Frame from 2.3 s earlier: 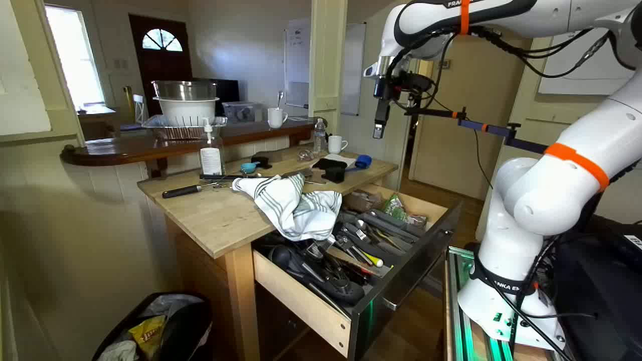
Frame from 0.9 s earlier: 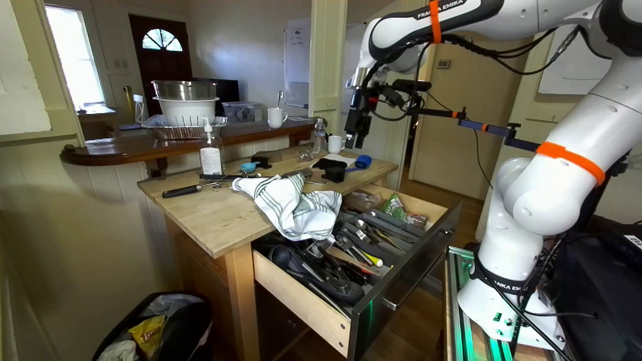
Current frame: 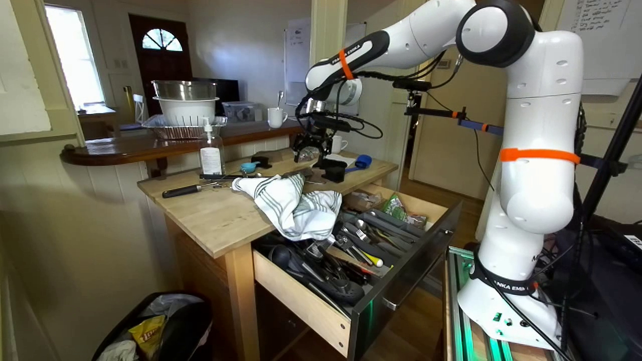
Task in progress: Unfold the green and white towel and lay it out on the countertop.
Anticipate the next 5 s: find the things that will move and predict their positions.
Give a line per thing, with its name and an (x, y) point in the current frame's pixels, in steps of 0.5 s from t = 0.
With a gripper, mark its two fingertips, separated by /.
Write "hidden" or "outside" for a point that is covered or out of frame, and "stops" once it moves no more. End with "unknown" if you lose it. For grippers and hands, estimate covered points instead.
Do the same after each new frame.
green and white striped towel: (292, 206) (292, 206) (292, 206) (292, 206) (291, 206) (287, 208) (285, 214) (281, 218) (273, 223) (263, 231) (254, 241)
gripper: (319, 165)/(297, 163) (315, 170)/(293, 167) (312, 176)/(290, 173) (308, 181)/(295, 180) (295, 180)/(294, 179) (280, 174)/(278, 174) (266, 186)/(265, 186) (266, 186)/(265, 186) (251, 186)/(250, 186) (212, 204)/(211, 204) (203, 208)/(198, 213)

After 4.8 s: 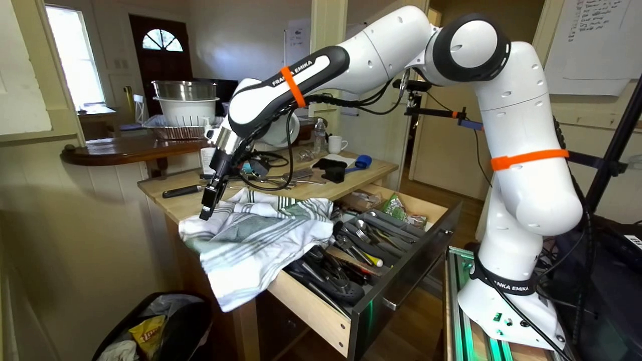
gripper: (206, 216)/(204, 219) (213, 181)/(203, 188) (242, 169)/(233, 180) (246, 172)/(236, 183) (254, 186)/(246, 197) (260, 196)/(254, 206) (263, 206)/(259, 213) (255, 198)/(254, 198) (253, 170)/(253, 171) (262, 160)/(262, 161) (298, 148)/(298, 149)

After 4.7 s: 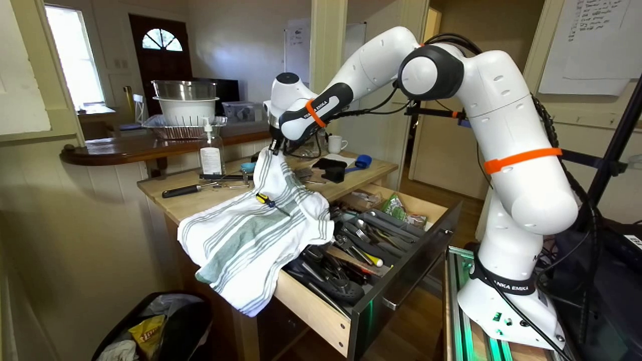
yellow and black screwdriver: (271, 204) (273, 200) (275, 198) (275, 198) (275, 198) (275, 198) (275, 198) (275, 198) (276, 198) (277, 198) (272, 181)
gripper: (275, 153)/(275, 154) (305, 147)/(303, 150) (293, 152)/(285, 163) (293, 155)/(279, 167) (288, 169)/(270, 174) (270, 179)/(251, 180) (268, 182)/(251, 185) (270, 186)/(257, 191) (272, 189)/(261, 195) (269, 193)/(264, 196) (262, 177)/(257, 180)

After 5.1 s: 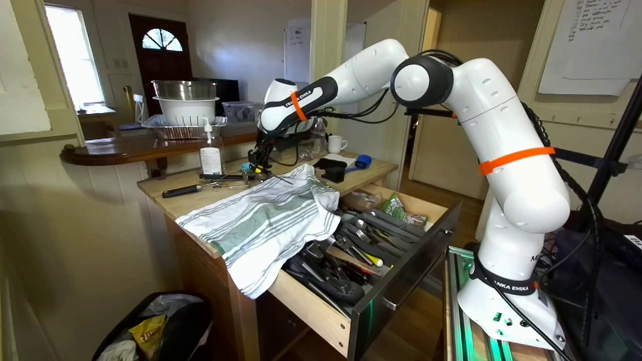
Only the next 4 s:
yellow and black screwdriver: (269, 174) (269, 164) (265, 158) (269, 161) (268, 165) stops
gripper: (258, 167)/(253, 170) (254, 156)/(252, 161) (253, 154)/(251, 159) (257, 160)/(258, 165) (257, 165)/(259, 170) (259, 168)/(260, 173) (258, 161)/(261, 171) (262, 135)/(261, 149) (282, 117)/(277, 129)

